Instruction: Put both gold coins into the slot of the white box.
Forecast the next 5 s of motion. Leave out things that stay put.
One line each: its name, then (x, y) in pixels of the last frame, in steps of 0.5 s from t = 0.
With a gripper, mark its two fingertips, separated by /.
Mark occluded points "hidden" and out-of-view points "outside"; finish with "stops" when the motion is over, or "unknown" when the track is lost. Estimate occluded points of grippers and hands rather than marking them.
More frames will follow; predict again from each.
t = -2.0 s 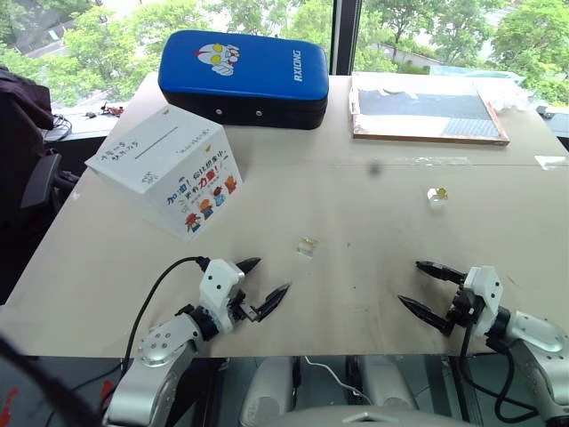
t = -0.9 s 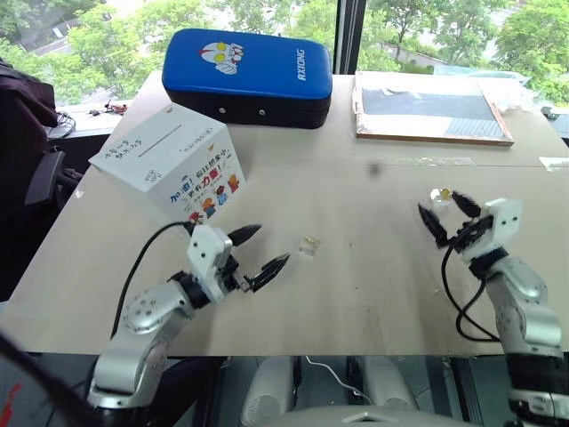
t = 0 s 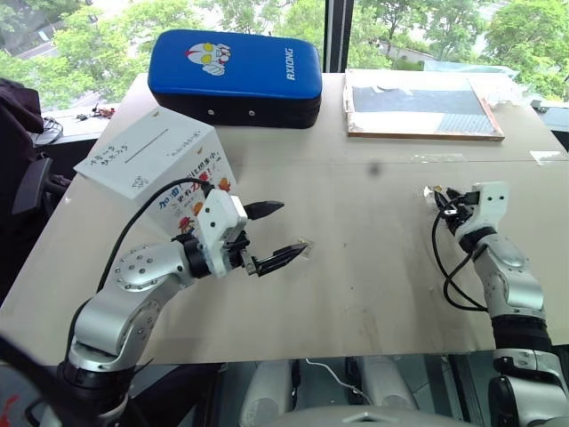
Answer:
gold coin: (437, 190) (435, 189) (413, 165) (346, 172) (325, 179) (320, 187) (247, 162) (175, 137) hidden hidden hidden
left gripper: (284, 204)/(308, 244) (283, 205)/(306, 244) (287, 185)/(315, 205) (304, 168)/(311, 170) (313, 172)/(317, 173) (322, 174)/(325, 176) (250, 151)/(253, 153) (178, 127)/(181, 129) (125, 115)/(127, 117) (140, 136)/(142, 138) (168, 129)/(178, 149)
right gripper: (434, 190)/(447, 188) (433, 193)/(437, 191) (412, 170)/(416, 166) (349, 181)/(351, 175) (327, 187)/(330, 181) (320, 195)/(324, 188) (325, 187)/(333, 169) (331, 179)/(343, 150) (335, 173)/(351, 134) (334, 174)/(350, 136) (326, 212)/(340, 177)

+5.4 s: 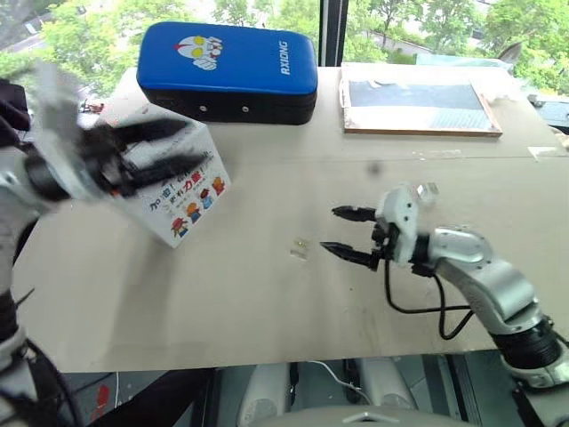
gold coin: (300, 243) (302, 240) (304, 240) (290, 208) (277, 170) (272, 152) (267, 133) (218, 129) (181, 131) (144, 133) (139, 133)
left gripper: (189, 123)/(207, 157) (228, 218)/(242, 249) (239, 235)/(252, 264) (253, 198)/(266, 218) (263, 160)/(271, 173) (261, 145)/(266, 153) (259, 129)/(261, 133) (215, 128)/(217, 131) (180, 133)/(181, 136) (144, 138)/(146, 140) (140, 138)/(141, 141)
right gripper: (319, 243)/(332, 210) (298, 249)/(311, 223) (295, 242)/(301, 230) (287, 205)/(289, 200) (281, 167)/(285, 161) (289, 148)/(298, 143) (297, 129)/(311, 124) (301, 158)/(315, 141) (295, 171)/(308, 149) (288, 183)/(301, 156) (286, 184)/(299, 156)

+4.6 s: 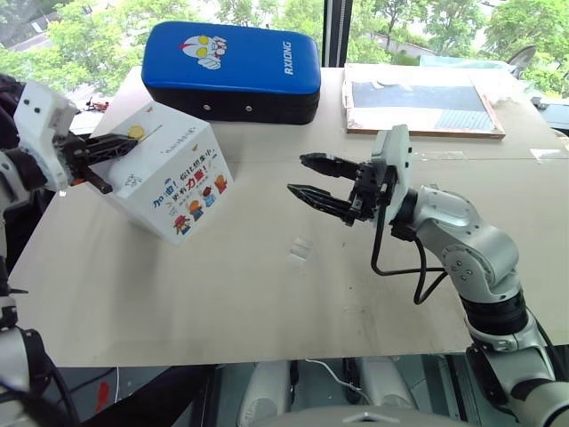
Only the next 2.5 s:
right gripper: (287, 185)/(300, 157) (285, 183)/(298, 155) (281, 179)/(295, 150) stops

